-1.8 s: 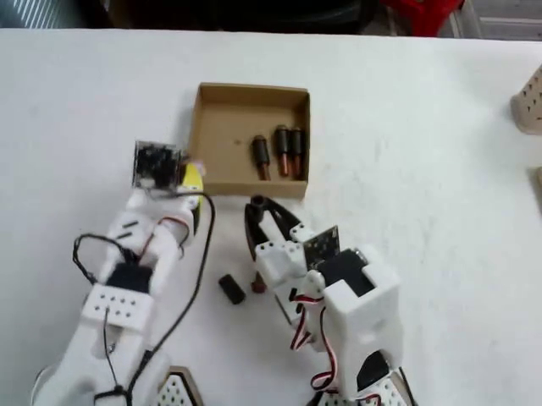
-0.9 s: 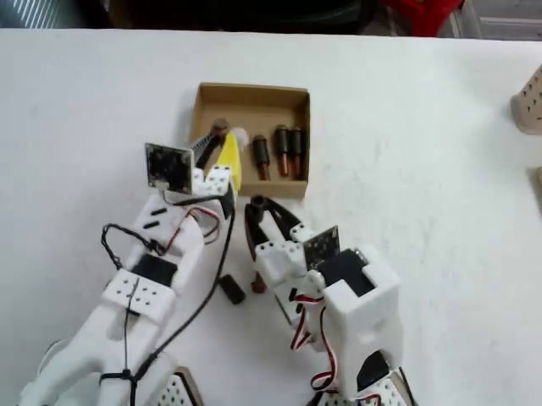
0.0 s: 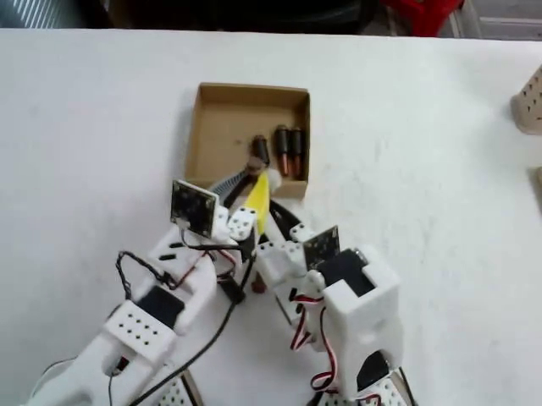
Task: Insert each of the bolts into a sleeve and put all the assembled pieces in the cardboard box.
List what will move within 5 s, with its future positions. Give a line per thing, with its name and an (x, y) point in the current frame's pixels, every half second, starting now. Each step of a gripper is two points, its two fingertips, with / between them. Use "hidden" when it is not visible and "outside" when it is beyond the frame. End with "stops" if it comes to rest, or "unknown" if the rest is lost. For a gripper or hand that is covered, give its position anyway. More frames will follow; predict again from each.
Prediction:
copper bolt: (255, 167) (256, 167) (259, 163) (262, 160) (263, 164) (264, 167) (263, 176) (257, 188) (258, 193) (258, 204) (258, 204)
left gripper: (250, 169)/(265, 173) (251, 169)/(266, 173) (254, 165)/(269, 170) (257, 162)/(272, 167) (258, 166)/(271, 171) (259, 170)/(272, 175) (258, 178)/(272, 184) (252, 188)/(266, 194) (251, 190)/(269, 198) (238, 190)/(274, 207) (234, 177)/(269, 188)

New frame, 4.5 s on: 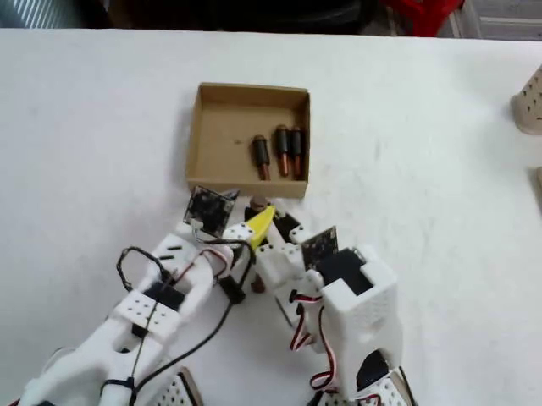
copper bolt: (258, 204) (258, 204) (258, 204) (258, 203) (262, 201) (282, 189) (302, 178) (306, 186) (304, 179) (295, 168) (282, 160)
black sleeve: (258, 206) (258, 206) (258, 206) (258, 206) (262, 203) (282, 191) (302, 179) (306, 186) (304, 177) (302, 169) hidden
left gripper: (238, 190)/(274, 207) (234, 177)/(269, 188) (229, 164)/(265, 169) (198, 187)/(220, 189) (171, 209)/(182, 209) (161, 229)/(171, 229) (150, 248)/(160, 249) (148, 252)/(158, 253) stops
right gripper: (249, 209)/(266, 204) (249, 209)/(266, 203) (249, 208)/(266, 202) (249, 208)/(266, 202) (253, 206)/(270, 200) (272, 194)/(290, 190) (292, 182)/(310, 180) (297, 190)/(316, 188) (296, 183)/(314, 179) (286, 168)/(303, 163) (271, 155)/(287, 150)

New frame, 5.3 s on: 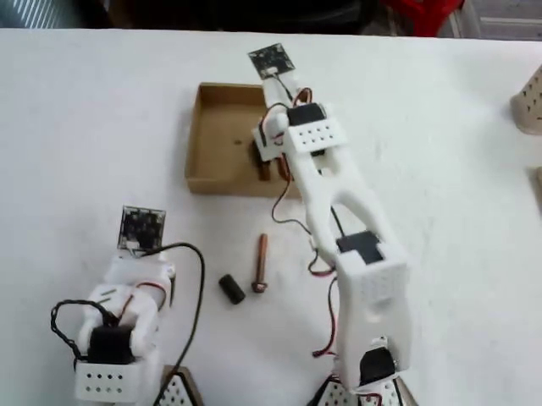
copper bolt: (278, 156) (272, 154) (266, 153) stops
left gripper: (148, 252)/(158, 253) (148, 252)/(158, 253) (148, 252)/(158, 253) (147, 252)/(158, 253) (144, 252)/(154, 253) (135, 253)/(145, 253) (126, 254)/(136, 254) (116, 257)/(126, 256) (105, 261)/(116, 258) (95, 264)/(105, 261) (98, 263)/(108, 260)
right gripper: (268, 151)/(283, 145) (260, 149)/(278, 143) (253, 147)/(273, 140) (253, 157)/(274, 149) (250, 232)/(269, 219) (241, 263)/(260, 248) (231, 282)/(249, 266) (228, 288)/(244, 274) (227, 290)/(241, 278) (225, 293)/(239, 283) (273, 279)/(287, 272)

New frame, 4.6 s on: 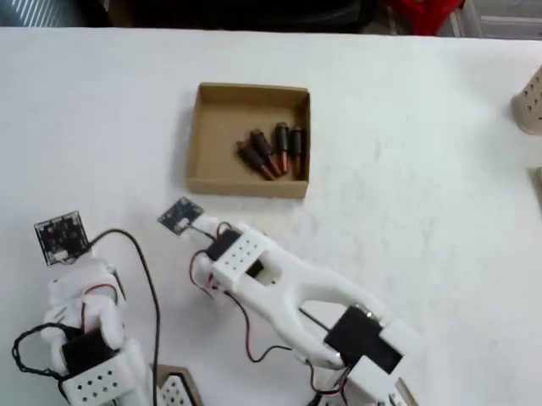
copper bolt: hidden hidden (261, 264) (261, 264) (261, 264) hidden (258, 258) (233, 256) (192, 244) (157, 234) (149, 251)
left gripper: (93, 265)/(103, 261) (99, 262)/(109, 259) (104, 260)/(114, 257) (129, 255)/(140, 255) (185, 265)/(198, 268) (230, 261)/(250, 268) (251, 254)/(267, 260) (228, 248)/(241, 251) (185, 237)/(198, 236) (146, 229)/(163, 222) (127, 246)/(160, 237)
right gripper: (225, 293)/(238, 284) (285, 275)/(299, 269) (344, 256)/(361, 255) (382, 265)/(399, 267) (389, 265)/(406, 267) stops

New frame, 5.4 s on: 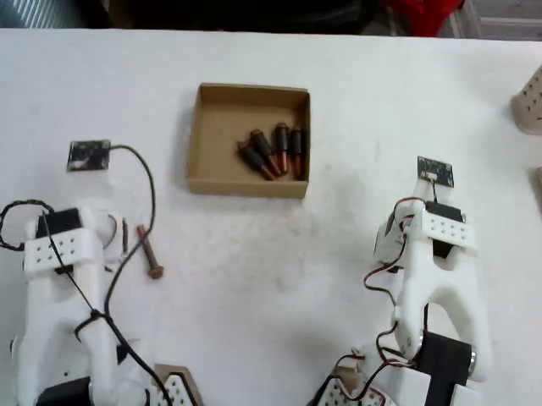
copper bolt: (149, 252) (149, 252) (149, 252) (149, 252) hidden (159, 247) hidden (187, 243) (187, 240) (186, 238) hidden
left gripper: (105, 247)/(124, 245) (130, 256)/(148, 262) (135, 258)/(152, 263) (139, 259)/(155, 264) (144, 257)/(159, 263) (155, 252)/(169, 257) (178, 247)/(191, 254) (186, 234)/(196, 245) (188, 229)/(195, 244) (190, 226)/(191, 246) (194, 226)/(194, 249)

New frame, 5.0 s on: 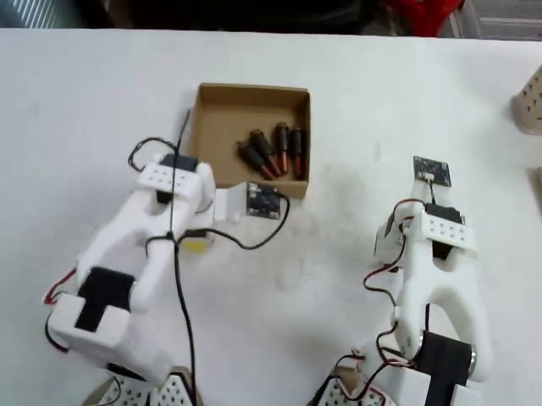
copper bolt: hidden hidden hidden (164, 247) (163, 249) (163, 249) (161, 246) (147, 233) (140, 231) stops
black sleeve: hidden hidden hidden hidden hidden hidden hidden hidden hidden (276, 231) (259, 216)
left gripper: (194, 226)/(194, 249) (195, 229)/(195, 242) (183, 229)/(193, 238) (160, 232)/(173, 235) (158, 233)/(171, 234) (158, 233)/(171, 234) (154, 231)/(168, 231) (141, 219)/(154, 218) (133, 217)/(147, 216) stops
right gripper: (392, 266)/(409, 268) (392, 266)/(409, 268) (392, 266)/(409, 268) (392, 266)/(409, 268) (392, 266)/(409, 268) (392, 266)/(409, 268) (387, 266)/(404, 268) (357, 267)/(374, 266) (311, 255)/(328, 249) (271, 239)/(288, 231) (251, 222)/(268, 217)

